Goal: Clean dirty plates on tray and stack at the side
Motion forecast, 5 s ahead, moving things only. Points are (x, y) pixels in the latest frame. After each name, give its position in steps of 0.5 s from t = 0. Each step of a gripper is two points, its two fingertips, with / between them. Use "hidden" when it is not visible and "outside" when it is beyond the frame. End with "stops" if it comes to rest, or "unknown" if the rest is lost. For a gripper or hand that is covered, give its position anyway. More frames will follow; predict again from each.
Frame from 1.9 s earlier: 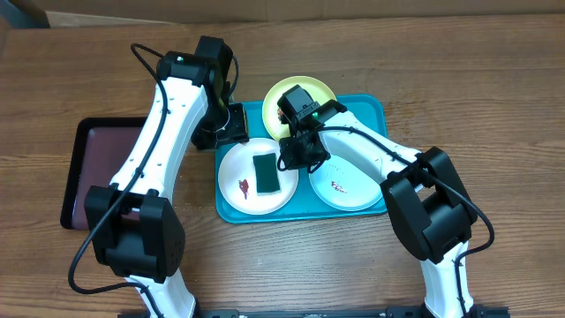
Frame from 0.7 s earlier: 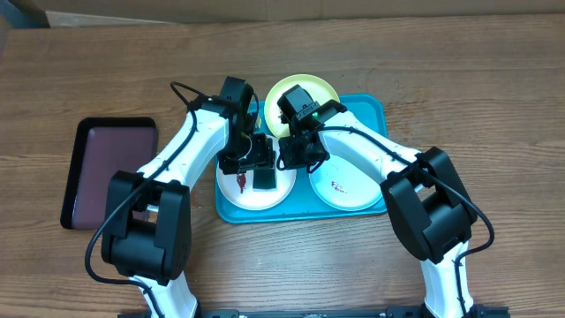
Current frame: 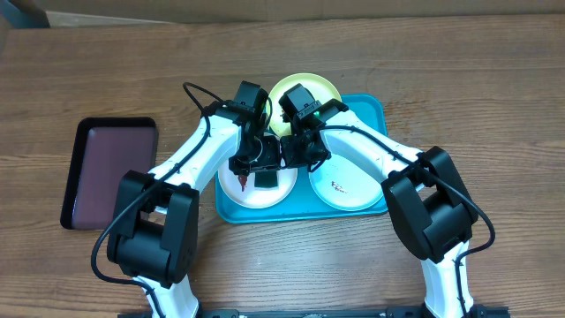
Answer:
white plate: (258, 170) (258, 171) (256, 171) (255, 171) (255, 171) (254, 172) (252, 172) (253, 172) (253, 142) (247, 123) (242, 121)
green sponge: (266, 169) (265, 169) (259, 175) (256, 176) (257, 170) (251, 168) (227, 178) (189, 143) (119, 160) (127, 178) (119, 180)
robot's left gripper: (255, 170)/(277, 167) (256, 173)/(275, 171) (260, 174)/(263, 174) (231, 179)/(232, 179) (229, 155)/(229, 155) (254, 170)/(254, 170) (219, 175)/(219, 175) (181, 133)/(182, 132) (100, 153)/(100, 153) (119, 173)/(119, 173) (113, 176)/(113, 176)
robot's right gripper: (294, 162)/(294, 162) (294, 162)/(294, 162) (294, 162)/(294, 162) (293, 163)/(293, 163) (293, 163)/(293, 163) (293, 163)/(293, 163) (291, 163)/(291, 163) (292, 164)/(292, 164) (290, 126)/(291, 126) (271, 114)/(271, 114) (267, 107)/(267, 107)

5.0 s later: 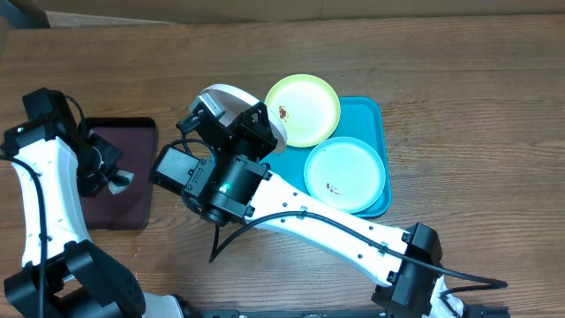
white plate: (243, 119) (238, 141) (310, 102) (411, 93) (426, 117) stops
yellow plate: (302, 110) (302, 110) (302, 110) (302, 110) (302, 110) (302, 110) (302, 110) (302, 110) (299, 108) (288, 113) (268, 142)
green sponge: (119, 180) (123, 179) (123, 178) (124, 177) (124, 177) (124, 177) (124, 177) (124, 176) (126, 174) (131, 161) (174, 142)
robot's left gripper: (112, 176)/(113, 176) (115, 174)/(115, 174) (116, 173)/(117, 173) (116, 172)/(116, 171) (116, 171)/(116, 171) (116, 171)/(116, 171) (116, 171)/(116, 171) (116, 171)/(116, 171) (118, 170)/(118, 169) (120, 167)/(120, 167) (175, 137)/(175, 137)
robot's right gripper: (268, 107)/(268, 107) (257, 127)/(258, 127) (337, 102)/(337, 102) (455, 109)/(455, 109) (443, 120)/(461, 133) (348, 94)/(372, 104) (327, 91)/(355, 96) (333, 103)/(349, 105) (335, 108)/(340, 108) (327, 116)/(327, 116) (294, 141)/(294, 141)

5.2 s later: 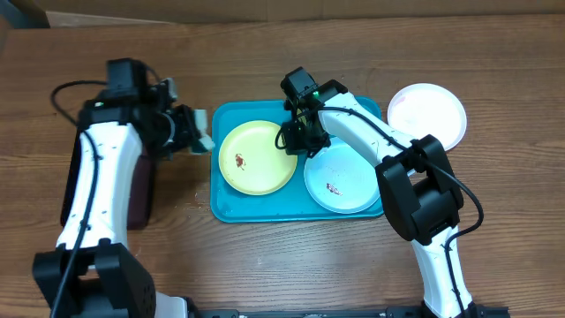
yellow plate: (258, 158) (257, 163) (254, 166) (250, 168) (248, 167) (250, 169) (255, 162) (261, 156) (268, 132) (256, 91) (244, 83)
green sponge: (201, 134) (257, 151) (261, 161) (241, 172) (219, 170) (252, 157) (214, 152) (176, 147) (138, 145) (123, 148) (118, 148)
robot's left gripper: (197, 136)/(197, 136) (254, 151)/(254, 151) (261, 161)/(261, 161) (231, 173)/(231, 173) (207, 154)/(207, 154) (253, 156)/(253, 156) (226, 177)/(226, 177) (168, 141)/(169, 141) (124, 143)/(124, 143) (111, 148)/(112, 148) (113, 147)/(114, 147)
robot's right gripper: (295, 152)/(295, 152) (295, 160)/(295, 160) (293, 160)/(293, 160) (289, 162)/(289, 162) (288, 163)/(288, 163) (288, 163)/(288, 163) (288, 163)/(288, 163) (289, 162)/(289, 162) (306, 105)/(306, 105) (291, 77)/(291, 77) (271, 70)/(271, 70)

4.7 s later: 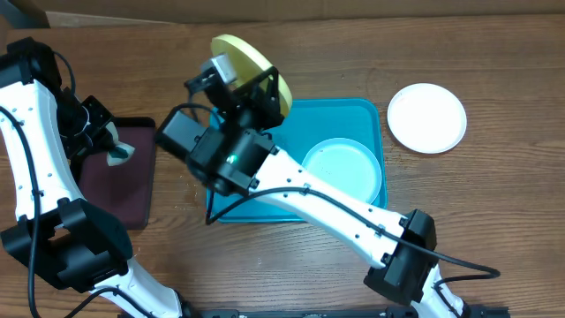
yellow plate: (252, 78) (241, 86) (272, 82) (376, 99) (433, 105) (430, 113) stops
robot's right gripper: (280, 73)/(280, 73) (268, 76)/(268, 76) (300, 92)/(300, 92) (432, 111)/(432, 111) (478, 121)/(478, 121) (450, 112)/(473, 125) (375, 125)/(400, 130) (357, 133)/(380, 128) (348, 137)/(372, 122) (350, 151)/(370, 135) (349, 161)/(369, 145)

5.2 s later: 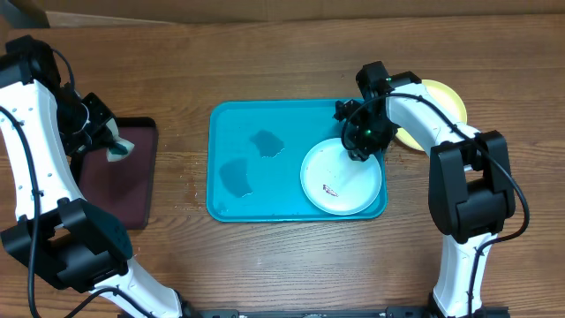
light blue plate: (341, 177) (311, 173) (279, 160) (262, 138) (257, 146) (255, 148) stops
green sponge: (118, 145) (119, 145) (132, 139) (179, 129) (250, 136) (252, 145) (255, 155) (229, 161) (241, 144) (250, 144) (239, 145)
robot's left gripper: (113, 143)/(114, 143) (114, 142)/(114, 142) (129, 136)/(130, 136) (181, 123)/(181, 123) (258, 132)/(258, 132) (245, 140)/(245, 140) (253, 151)/(253, 151) (217, 159)/(217, 159) (232, 122)/(233, 122) (251, 139)/(252, 139) (222, 147)/(223, 147)
robot's right gripper: (353, 158)/(365, 149) (338, 156)/(338, 156) (311, 144)/(311, 144) (300, 137)/(300, 137) (294, 143)/(294, 143) stops

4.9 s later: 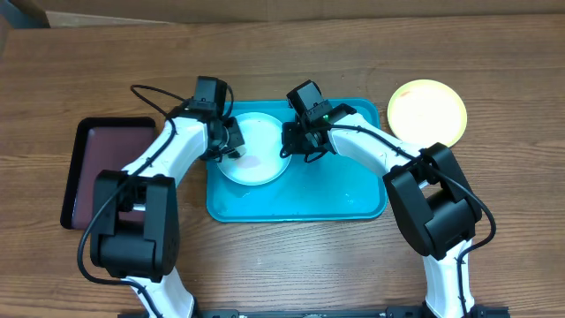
light blue plate: (252, 148) (252, 149) (252, 149) (251, 150) (250, 150) (249, 150) (246, 122) (243, 97) (250, 100) (293, 93) (390, 86)
green sponge: (236, 148) (251, 129) (265, 146) (205, 150) (144, 153) (84, 157) (96, 167) (105, 175) stops
robot's left gripper: (226, 145)/(226, 145) (248, 130)/(248, 130) (259, 146)/(259, 145) (215, 157)/(215, 157) (162, 118)/(162, 118) (76, 156)/(76, 156) (96, 172)/(96, 171) stops
robot's right gripper: (291, 145)/(291, 145) (291, 145)/(291, 145) (291, 145)/(291, 145) (289, 147)/(289, 147) (291, 148)/(291, 148) (286, 130)/(286, 130) (302, 85)/(302, 85) (266, 88)/(266, 88) (278, 89)/(278, 89) (314, 93)/(314, 93) (447, 92)/(447, 92)

